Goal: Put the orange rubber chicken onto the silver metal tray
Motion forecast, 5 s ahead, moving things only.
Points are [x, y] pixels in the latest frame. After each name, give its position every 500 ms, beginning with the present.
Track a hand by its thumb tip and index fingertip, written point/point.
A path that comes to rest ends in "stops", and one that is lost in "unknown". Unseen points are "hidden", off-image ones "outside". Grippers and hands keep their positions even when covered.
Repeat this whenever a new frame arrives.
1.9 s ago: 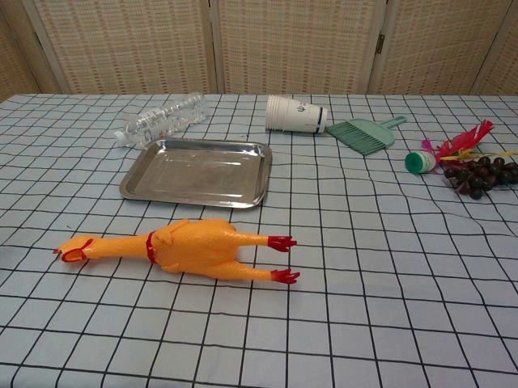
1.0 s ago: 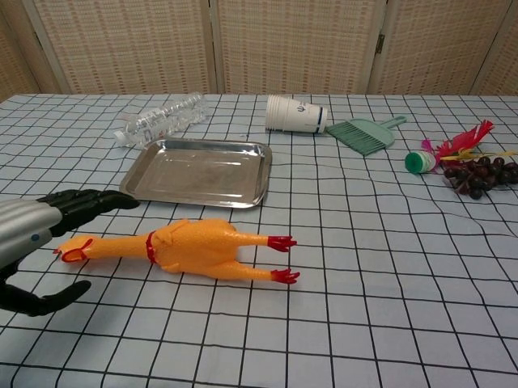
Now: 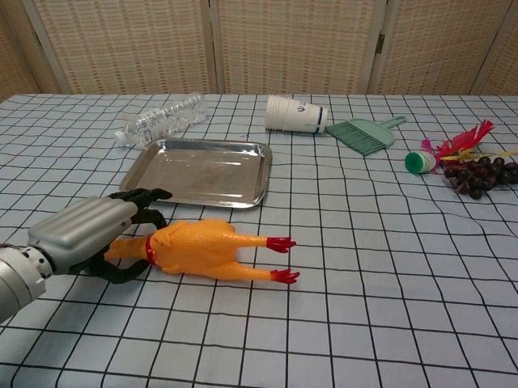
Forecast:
orange rubber chicken: [185, 250] [186, 239] [189, 232] [209, 215] [228, 216] [244, 211] [244, 204] [241, 200] [236, 183] [239, 179] [242, 183]
left robot hand: [147, 262]/[170, 195] [147, 250]/[162, 217] [146, 240]/[160, 210] [161, 233]/[173, 194] [179, 229]/[192, 192] [195, 224]/[208, 187] [195, 218]/[206, 181] [193, 213]/[204, 176] [191, 208]/[199, 169] stops
right robot hand: outside outside outside outside [390, 217]/[330, 112] [320, 237]/[278, 134] [282, 233]/[267, 146] [252, 217]/[249, 164] [247, 195]/[237, 148] [252, 193]/[238, 141] [263, 206]/[240, 130]

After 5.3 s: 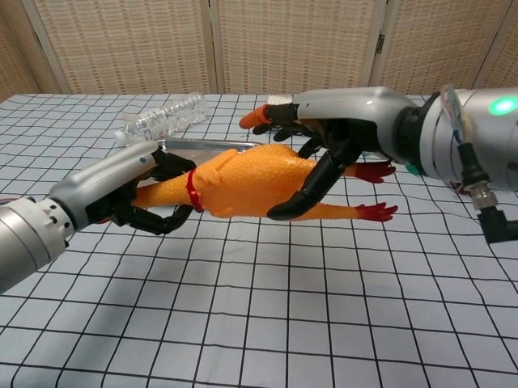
orange rubber chicken: [244, 185] [244, 184] [243, 171] [243, 183] [224, 166] [213, 150] [224, 138] [221, 133] [217, 143] [213, 162] [212, 166]
left robot hand: [190, 207]/[197, 170] [189, 206]/[197, 169] [191, 197]/[195, 164] [184, 200]/[193, 168] [173, 186]/[177, 153] [166, 167]/[171, 139] [183, 152]/[186, 128] [183, 146]/[190, 117] [179, 153]/[194, 112] [181, 171]/[197, 127] [182, 165]/[202, 120]
right robot hand: [270, 214]/[241, 124] [252, 205]/[239, 148] [253, 186]/[236, 136] [262, 205]/[242, 139] [306, 200]/[256, 87] [418, 187]/[355, 60] [491, 207]/[426, 84] [484, 218]/[422, 103] [485, 228]/[420, 112] [488, 226]/[423, 108] [503, 214]/[440, 92]

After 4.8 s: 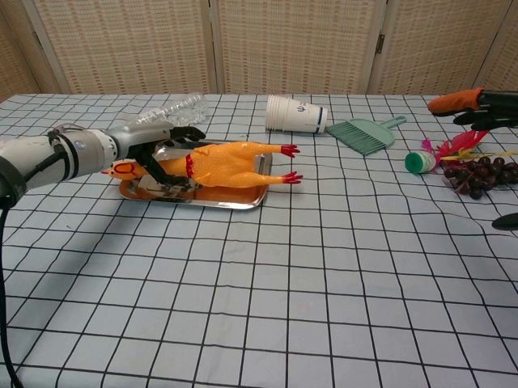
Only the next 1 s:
left robot hand: [188, 179]/[204, 136] [173, 144]/[200, 96] outside
right robot hand: [494, 224]/[429, 106] [516, 198]/[457, 71] outside

